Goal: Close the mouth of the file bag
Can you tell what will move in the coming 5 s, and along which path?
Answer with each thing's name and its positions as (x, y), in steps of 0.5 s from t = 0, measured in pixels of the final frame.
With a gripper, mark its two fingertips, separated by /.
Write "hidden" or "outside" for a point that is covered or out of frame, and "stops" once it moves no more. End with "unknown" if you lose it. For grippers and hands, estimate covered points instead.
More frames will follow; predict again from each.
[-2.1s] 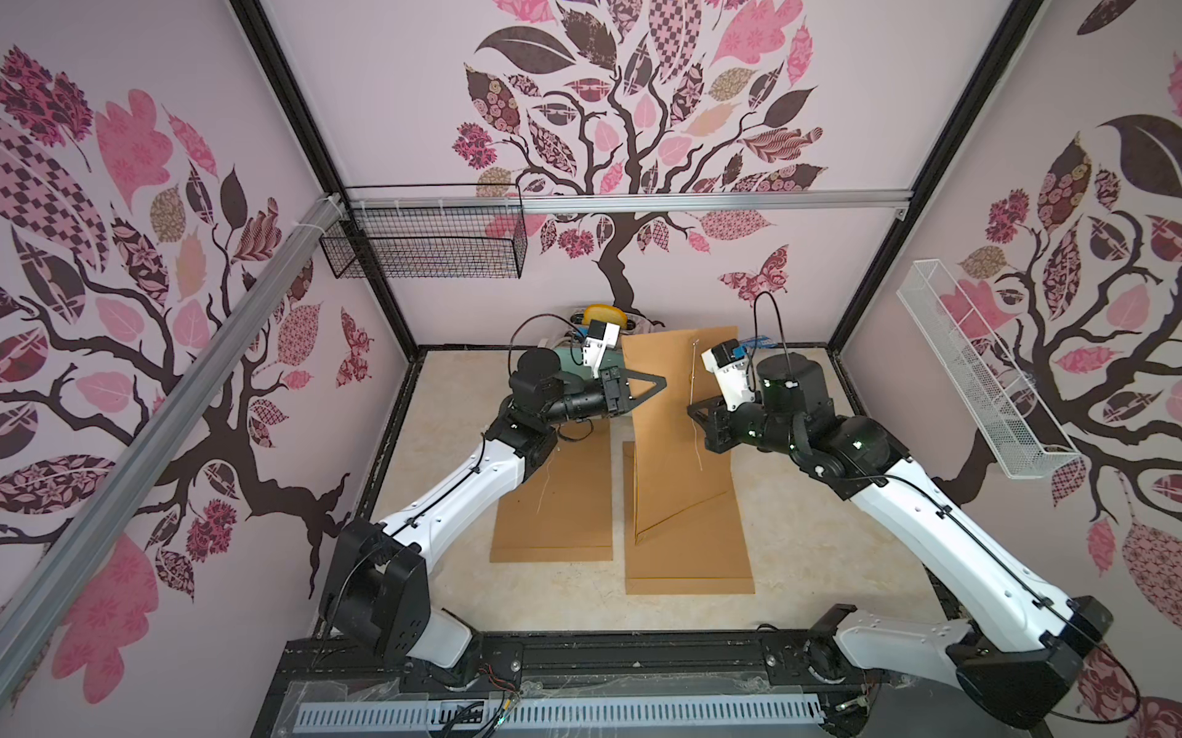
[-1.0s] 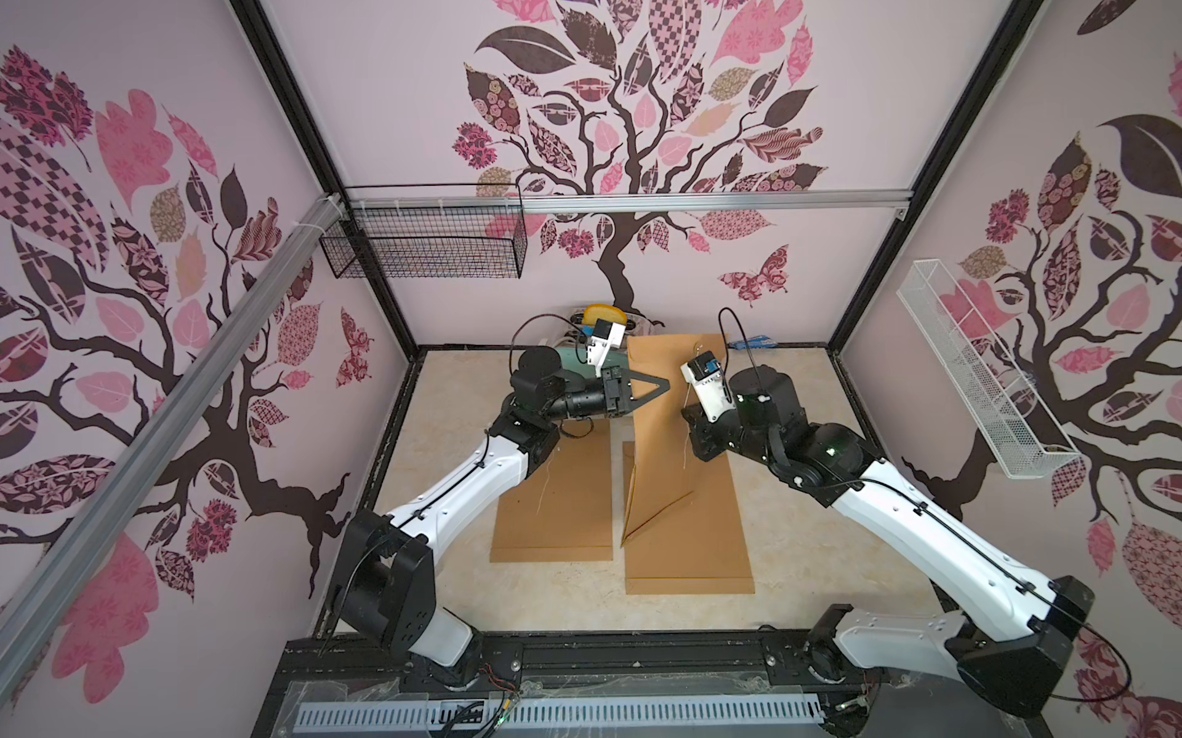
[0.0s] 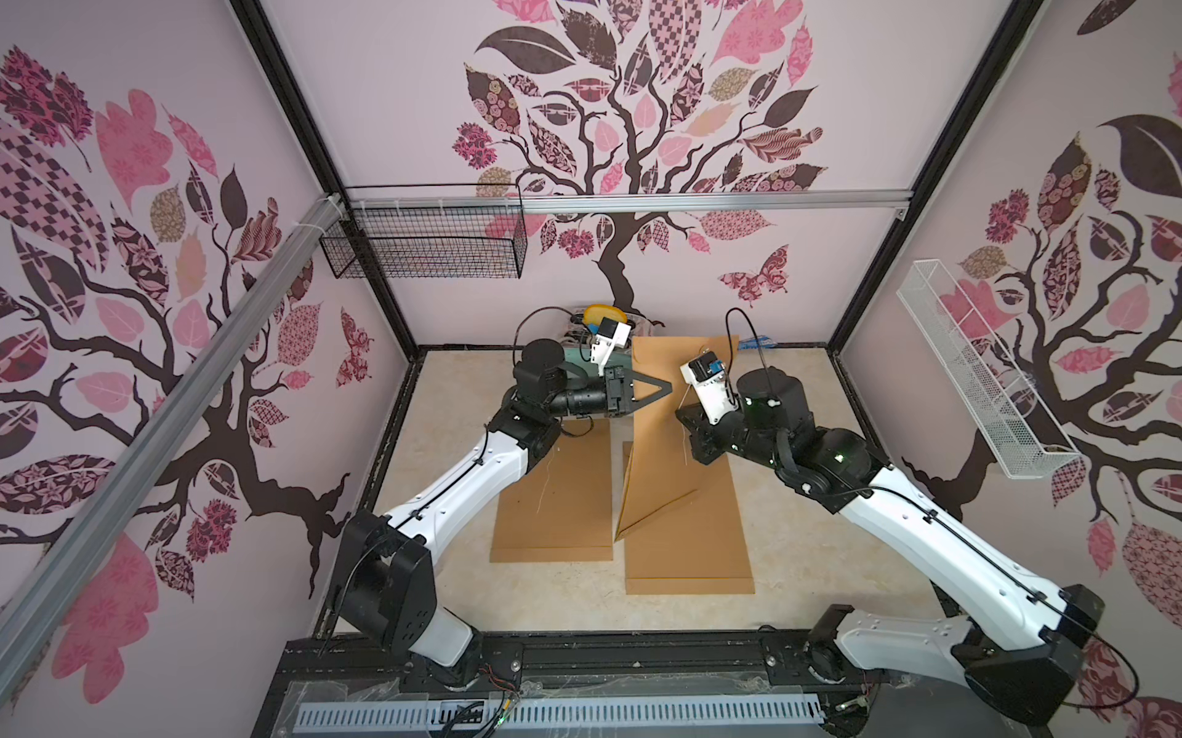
brown paper file bag with string: (669, 428) (672, 431) (675, 434) (680, 438) (684, 444) (688, 449) (686, 449) stops
robot's right gripper: (676, 414)/(677, 414) (688, 419)/(689, 418) (704, 411)/(705, 411) (718, 400)/(718, 400) (727, 380)/(728, 380) (715, 384)/(715, 383) (701, 393)/(702, 393) (693, 423)/(693, 423) (700, 425)/(701, 424) (714, 412)/(715, 412) (717, 389)/(718, 389)

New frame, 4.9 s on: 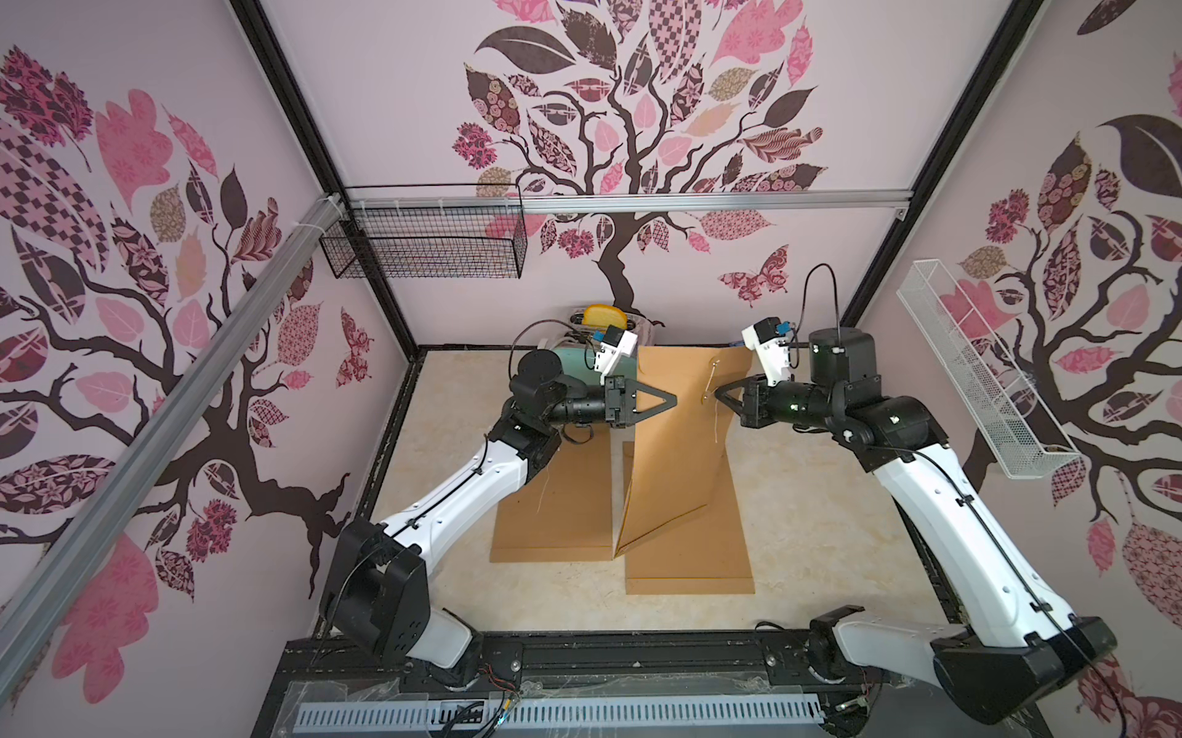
brown paper file bag with string: (678, 443) (691, 456) (684, 455) (676, 455) (668, 454) (682, 443) (696, 446) (708, 451) (703, 449) (700, 447) (696, 441)
robot's right gripper: (718, 392)/(718, 392) (718, 391)/(718, 391) (707, 399)/(707, 398) (699, 405)/(699, 405) (679, 431)/(679, 431) (700, 437)/(701, 437) (745, 450)/(755, 439) (728, 441)/(741, 423) (719, 435)/(728, 422) (716, 433)/(721, 425) (711, 442)/(716, 435)

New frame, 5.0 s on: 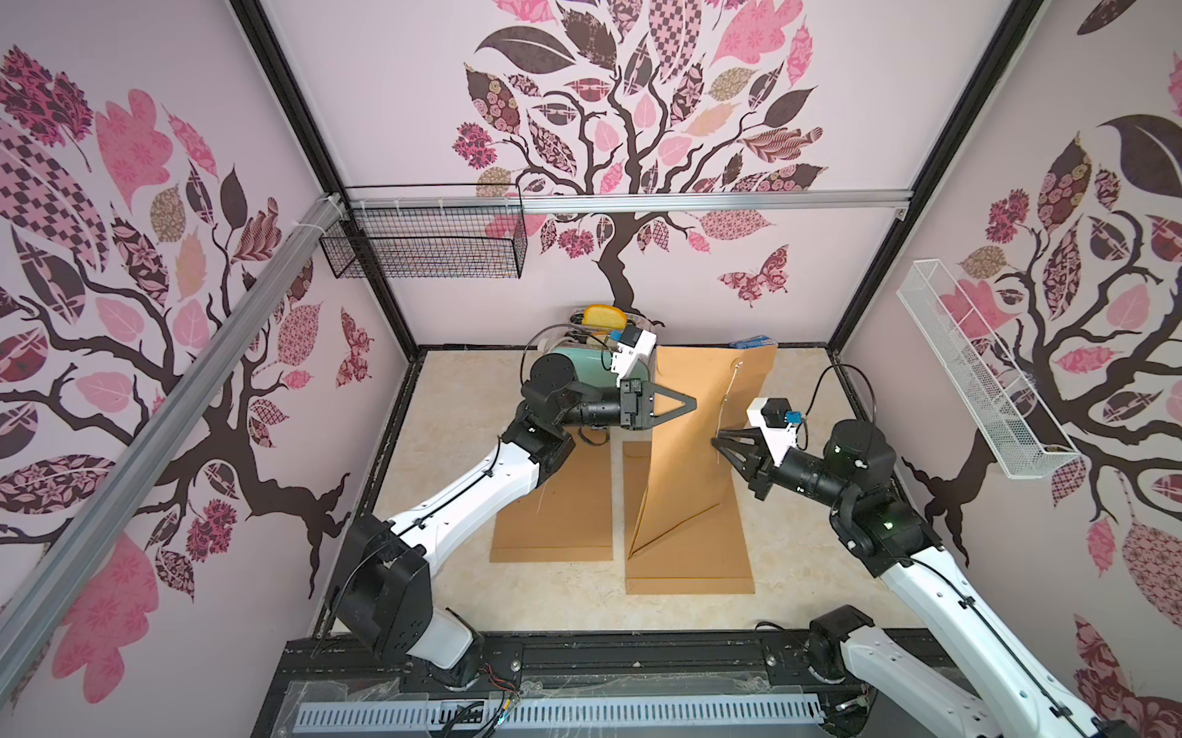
robot's right gripper: (712, 442)/(716, 435) (717, 434)/(718, 434) (733, 431)/(734, 430) (737, 430)/(741, 427) (725, 430)/(736, 421) (726, 419)/(727, 418) (731, 401)/(732, 400) (739, 379)/(739, 379) (741, 371)/(741, 371) (739, 376)/(740, 376) (751, 373)/(752, 373)

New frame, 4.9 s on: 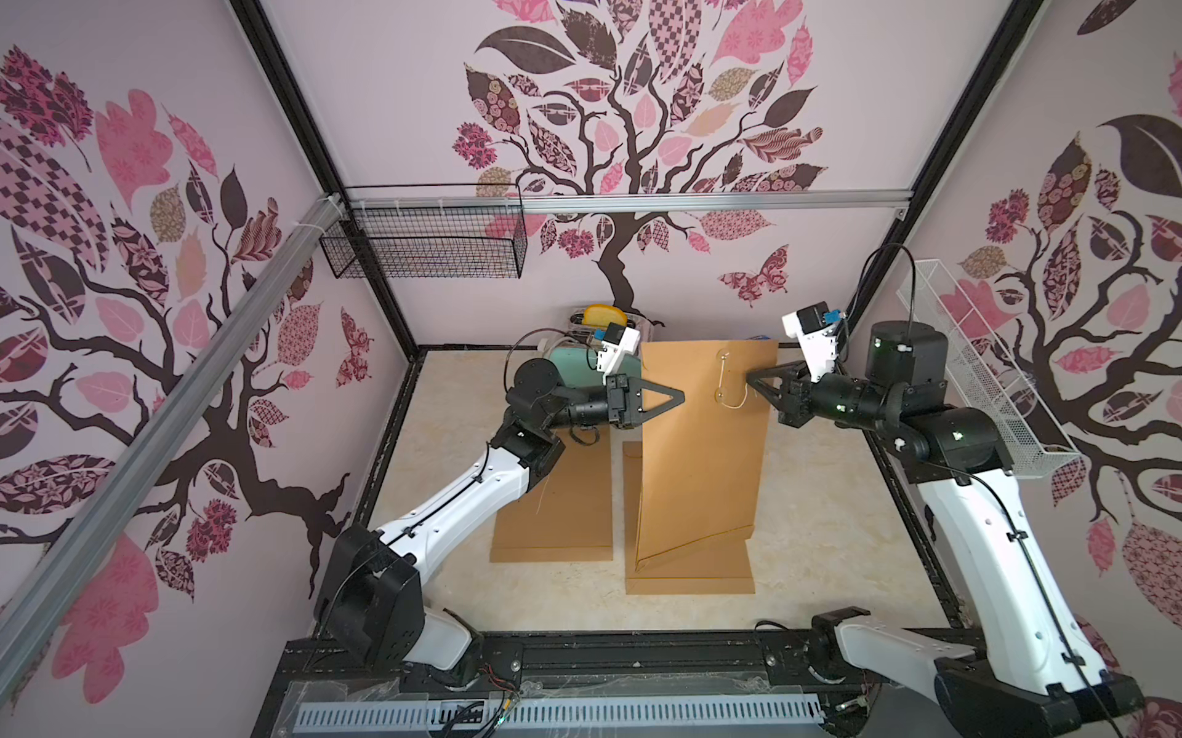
robot's right gripper: (748, 377)/(749, 377) (754, 374)/(755, 374) (747, 447)/(769, 415) (731, 429)/(744, 397) (730, 412)/(731, 409) (741, 394)/(742, 393) (761, 366)/(762, 365) (758, 392)/(766, 379) (742, 439)/(755, 397) (736, 426)/(738, 418) (739, 443)/(744, 432)

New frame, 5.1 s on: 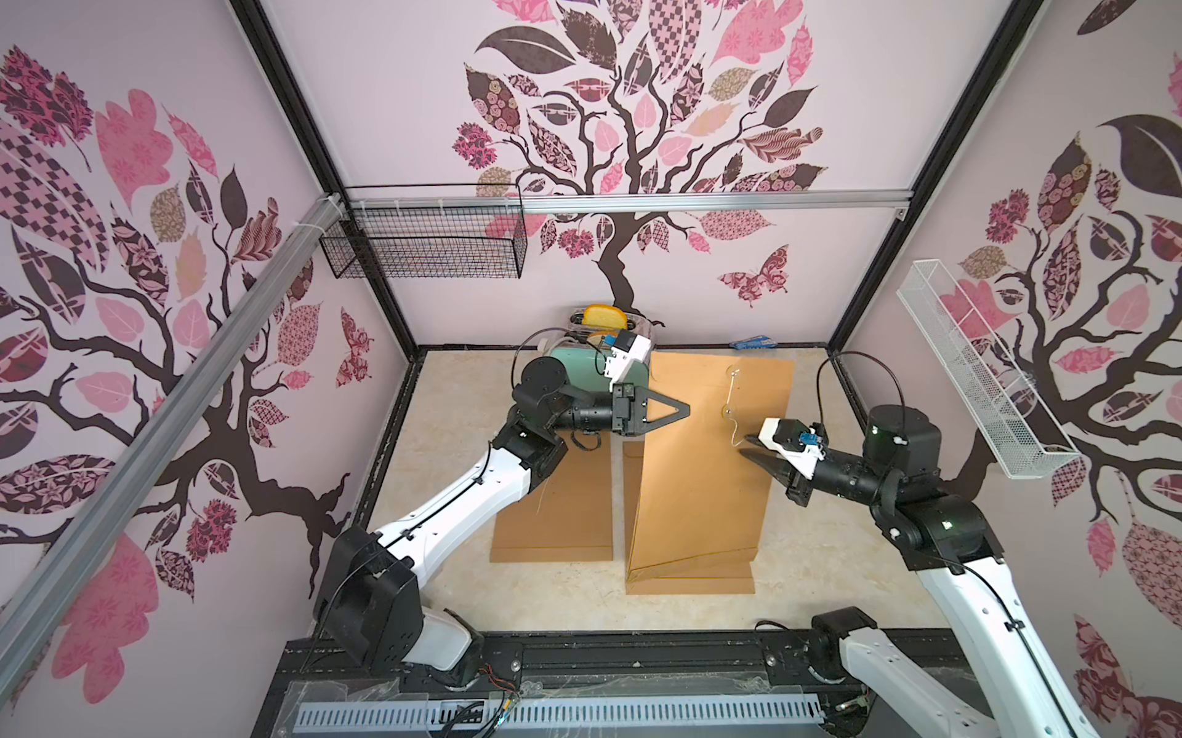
brown paper file bag with string: (711, 459) (702, 447) (702, 443) (696, 437) (693, 432) (694, 433) (701, 441) (706, 448) (710, 455) stops
robot's right gripper: (740, 452)/(745, 440) (740, 473)/(753, 444) (731, 453)/(753, 421) (715, 445)/(733, 424) (718, 422)/(729, 411) (725, 414)/(726, 413) (753, 394)/(753, 393) (757, 391)/(757, 391) (752, 374)/(753, 374) (743, 375)/(743, 375) (722, 392)/(722, 392)

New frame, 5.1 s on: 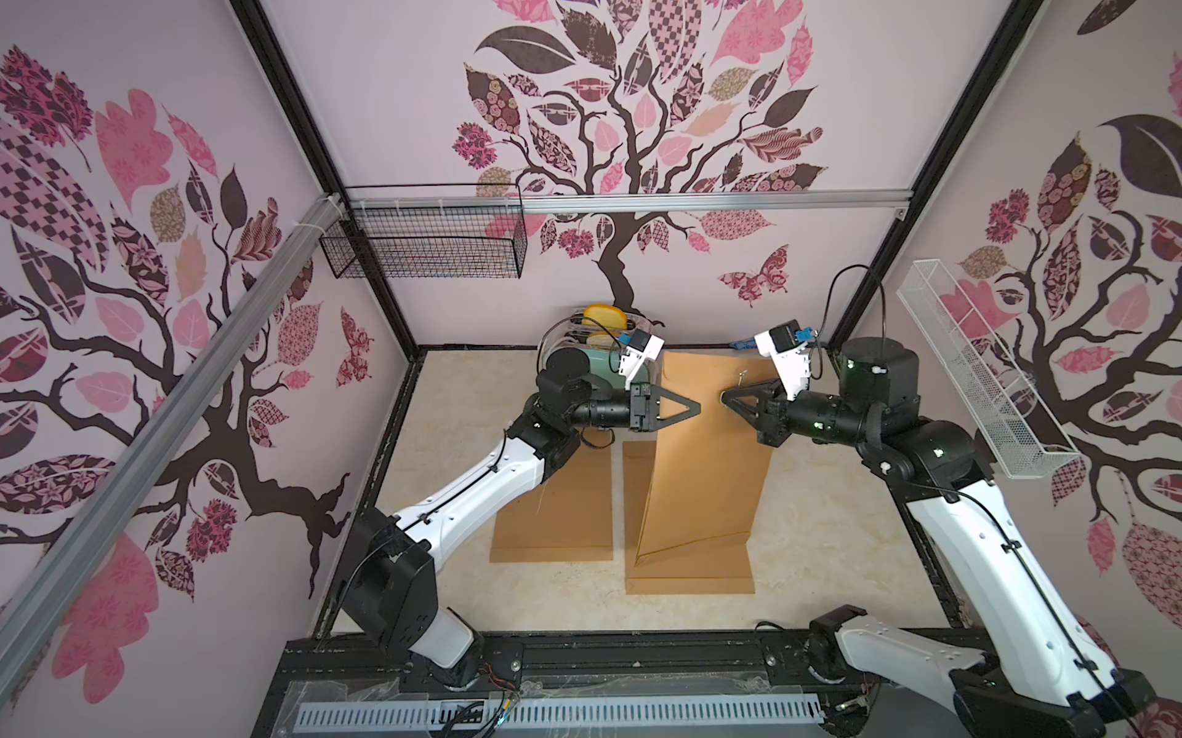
brown paper file bag with string: (711, 456) (713, 454) (715, 448) (709, 452) (716, 452) (748, 445) (807, 469) (811, 499) (806, 504) stops
robot's left gripper: (698, 410)/(698, 410) (700, 407)/(700, 407) (704, 404)/(704, 404) (704, 401)/(704, 401) (706, 404)/(706, 404) (733, 398)/(733, 398) (775, 417)/(775, 417) (748, 454)/(776, 440) (731, 432)/(767, 421) (668, 430)/(708, 423) (506, 463)/(533, 437)
robot's right gripper: (723, 396)/(723, 396) (731, 415)/(732, 414) (728, 425)/(728, 425) (731, 433)/(732, 433) (751, 444)/(753, 444) (797, 445)/(846, 461) (801, 444)/(852, 460) (796, 447)/(846, 462) (790, 450)/(837, 468) (749, 460)/(789, 475) (676, 474)/(712, 485)

